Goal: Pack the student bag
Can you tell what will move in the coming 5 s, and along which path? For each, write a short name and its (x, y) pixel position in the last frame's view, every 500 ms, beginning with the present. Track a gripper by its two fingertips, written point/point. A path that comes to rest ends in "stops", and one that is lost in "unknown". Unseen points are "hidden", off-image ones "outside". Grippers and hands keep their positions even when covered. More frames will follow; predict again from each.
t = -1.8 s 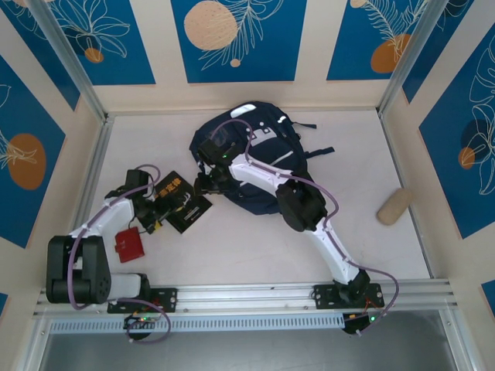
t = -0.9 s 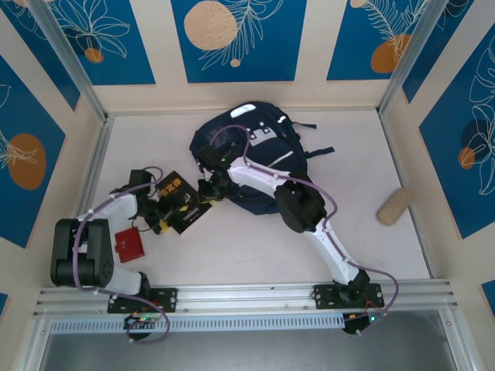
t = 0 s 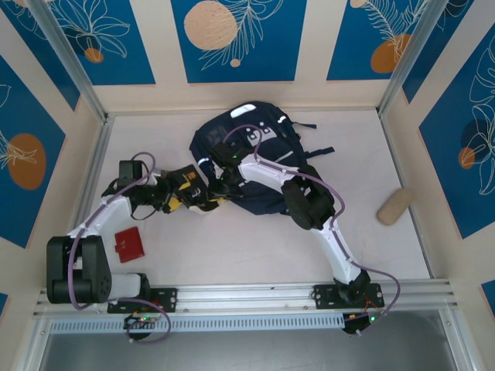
black book: (188, 190) (187, 189) (183, 174) (190, 148) (221, 124) (233, 121) (236, 120) (245, 122) (293, 127) (333, 150) (341, 157)
left gripper: (181, 196)/(182, 205) (187, 199)/(184, 206) (186, 185)/(184, 191) (194, 158)/(192, 164) (226, 135)/(225, 141) (239, 132)/(237, 139) (241, 133)/(240, 139) (241, 137)/(234, 153) (252, 154)/(239, 168) (276, 166)/(272, 175) (281, 178)/(276, 186)
right gripper: (208, 196)/(215, 202) (207, 196)/(215, 203) (218, 180)/(233, 190) (240, 160)/(253, 177) (247, 141)/(251, 163) (247, 131)/(247, 154) (249, 129)/(248, 144) (254, 135)/(256, 142) (294, 144)/(297, 150) (328, 165)/(331, 171) (335, 168)/(338, 174)

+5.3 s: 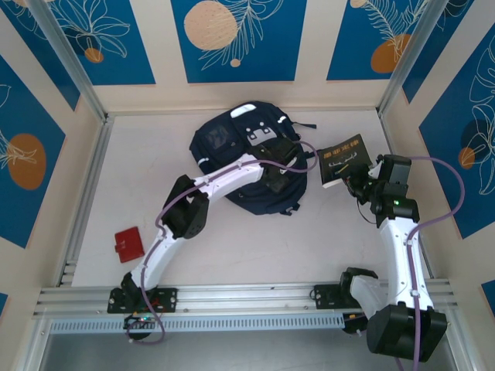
black book: (345, 162) (328, 165) (312, 168) (293, 170) (269, 163) (257, 147) (250, 146) (233, 148) hidden hidden hidden
navy blue backpack: (251, 158) (250, 156) (249, 154) (249, 152) (250, 152) (250, 153) (246, 154) (234, 157) (229, 159) (232, 158) (235, 154)
left gripper: (284, 185)/(278, 192) (276, 171)/(272, 176) (268, 156)/(265, 160) (262, 144)/(259, 148) (262, 143)/(259, 147) (259, 143)/(256, 146) (253, 144)/(250, 147) (235, 150)/(232, 155) (234, 149)/(231, 158) (251, 140)/(248, 152) (231, 158)/(230, 170)
right gripper: (339, 170)/(342, 175) (326, 174)/(329, 180) (313, 179)/(316, 184) (297, 181)/(300, 186) (273, 172)/(276, 177) (263, 161)/(267, 169) (259, 161)/(267, 176) (273, 170)/(279, 180) (281, 165)/(283, 173) (288, 159)/(286, 168) (276, 163)/(274, 173)

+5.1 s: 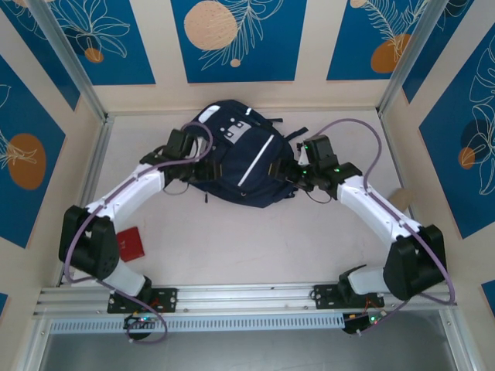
left gripper: (221, 165)/(220, 177) (212, 196)/(211, 206) (214, 192)/(213, 201) (210, 196)/(209, 201) (220, 197)/(219, 201) (229, 195)/(228, 199) (239, 192)/(238, 197) (210, 190)/(208, 195) (192, 189)/(191, 193) (192, 189)/(190, 195) (194, 190)/(191, 198)
right gripper: (271, 165)/(269, 175) (234, 166)/(234, 177) (243, 165)/(242, 175) (244, 175)/(250, 184) (240, 175)/(247, 184) (246, 175)/(252, 184) (252, 175)/(258, 183) (211, 180)/(214, 186) (185, 182)/(187, 187) (185, 181)/(187, 186) (189, 182)/(191, 187)

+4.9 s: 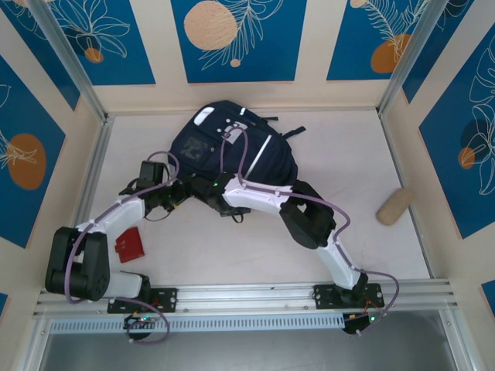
navy blue backpack: (234, 155) (234, 155) (234, 155) (235, 154) (236, 153) (237, 153) (237, 152) (237, 152) (233, 152) (225, 154) (221, 155)
left gripper: (191, 189)/(187, 197) (207, 193)/(208, 202) (210, 191)/(209, 196) (211, 190)/(210, 194) (213, 188)/(211, 193) (214, 187)/(212, 192) (216, 187)/(214, 191) (218, 188)/(216, 191) (211, 185)/(208, 188) (201, 179)/(194, 188) (208, 185)/(199, 200)
right gripper: (186, 182)/(189, 187) (200, 182)/(202, 187) (207, 186)/(210, 191) (207, 185)/(209, 190) (206, 184)/(208, 189) (208, 183)/(210, 188) (219, 184)/(222, 189) (230, 184)/(233, 189) (238, 191)/(240, 197) (229, 200)/(231, 206) (218, 200)/(220, 207)

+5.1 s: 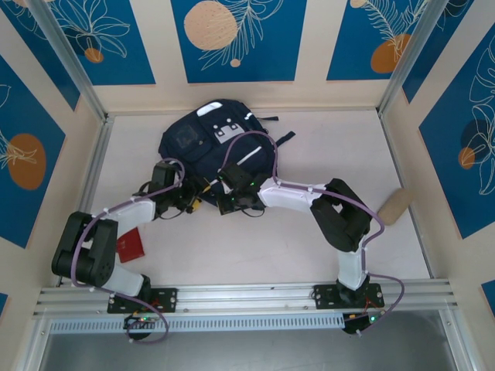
navy blue backpack: (220, 155) (220, 155) (220, 155) (216, 158) (206, 163) (201, 164) stops
left gripper: (210, 186)/(201, 202) (212, 193)/(208, 201) (211, 195)/(209, 200) (200, 194)/(198, 198) (179, 191)/(176, 196) (177, 193)/(171, 205) (181, 195)/(172, 211) (183, 196)/(175, 208) (182, 196)/(176, 204) (180, 196)/(178, 201) (180, 196)/(178, 200)
right gripper: (217, 200)/(220, 207) (218, 200)/(220, 207) (235, 195)/(238, 203) (239, 194)/(242, 203) (208, 196)/(212, 206) (189, 198)/(194, 209) (185, 202)/(189, 211) (184, 204)/(188, 213) (184, 203)/(188, 212) (185, 202)/(189, 211) (190, 202)/(194, 211)

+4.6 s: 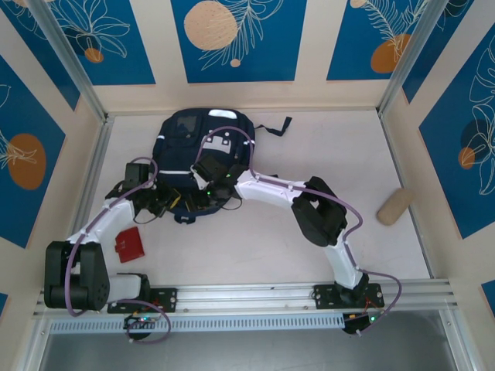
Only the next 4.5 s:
navy blue backpack: (201, 163) (201, 163) (201, 164) (200, 165) (200, 166) (200, 166) (200, 166) (200, 166) (214, 171) (219, 173)
left gripper: (180, 196)/(178, 200) (180, 196)/(178, 200) (179, 197)/(176, 201) (184, 181)/(184, 189) (192, 182)/(191, 191) (199, 187)/(197, 196) (207, 193)/(203, 201) (205, 194)/(201, 202) (220, 182)/(217, 194) (242, 174)/(238, 185)
right gripper: (185, 202)/(189, 211) (191, 202)/(195, 211) (220, 198)/(223, 206) (222, 193)/(225, 200) (225, 191)/(228, 198) (229, 190)/(232, 196) (233, 188)/(236, 195) (239, 172)/(241, 179) (258, 172)/(259, 179) (274, 160)/(273, 169)

